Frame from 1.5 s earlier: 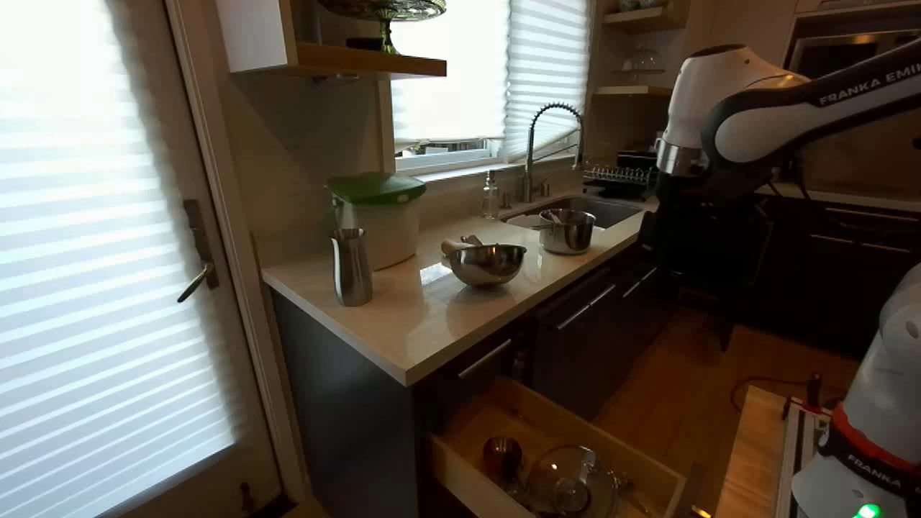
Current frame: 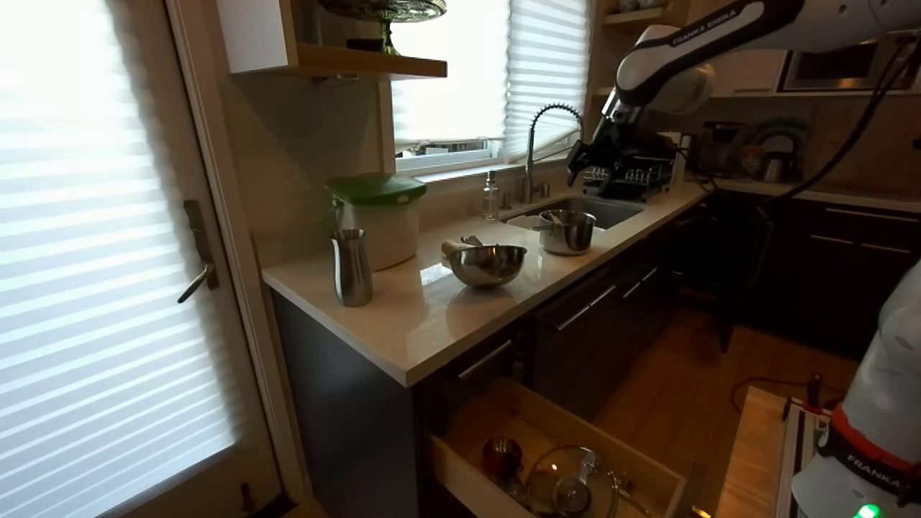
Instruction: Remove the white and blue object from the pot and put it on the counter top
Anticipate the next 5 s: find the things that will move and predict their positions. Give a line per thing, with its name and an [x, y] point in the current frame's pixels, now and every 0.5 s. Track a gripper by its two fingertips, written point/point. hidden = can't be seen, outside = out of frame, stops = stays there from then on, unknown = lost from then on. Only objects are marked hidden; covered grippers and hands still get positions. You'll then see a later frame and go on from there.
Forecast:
white and blue utensil: [561, 227] [561, 227] [561, 227] [561, 227] [561, 227] [561, 227] [561, 227] [561, 227] [561, 227] [562, 223] [555, 203]
gripper: [601, 191]/[571, 185] [602, 189]/[571, 183] [601, 191]/[572, 188] [581, 191]/[560, 198] [577, 191]/[562, 203] [578, 205]/[566, 215] [571, 221]/[564, 225] [560, 220]/[554, 223] [554, 228]/[550, 230] [556, 222]/[555, 222] [564, 184]/[564, 184]

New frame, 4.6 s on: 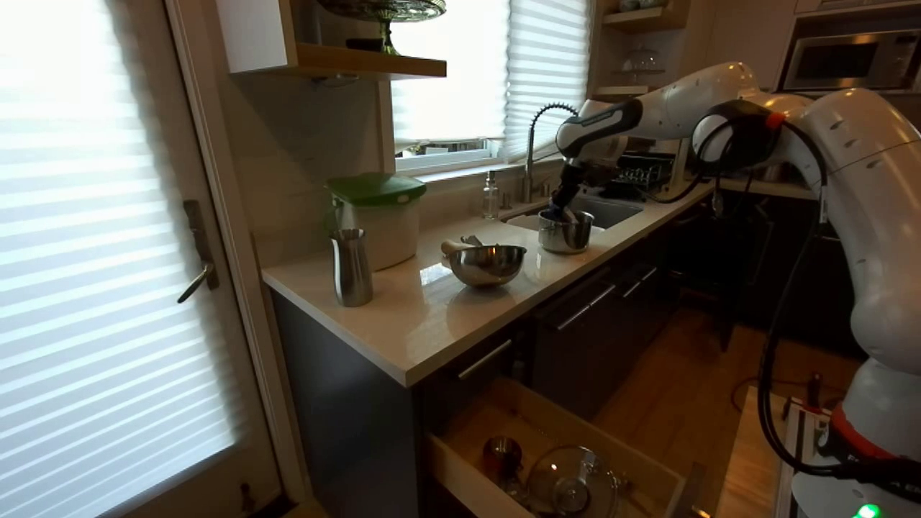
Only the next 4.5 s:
white and blue utensil: [563, 222] [553, 198] [544, 174] [524, 173] [491, 189] [500, 211] [515, 235] [527, 248] [527, 258] [527, 258]
gripper: [559, 214]/[559, 214] [561, 179]/[560, 180] [543, 174]/[543, 175] [525, 174]/[525, 174] [485, 188]/[485, 188] [490, 214]/[490, 214] [511, 233]/[511, 233] [522, 245]/[521, 245] [522, 250]/[520, 251] [523, 210]/[515, 213]

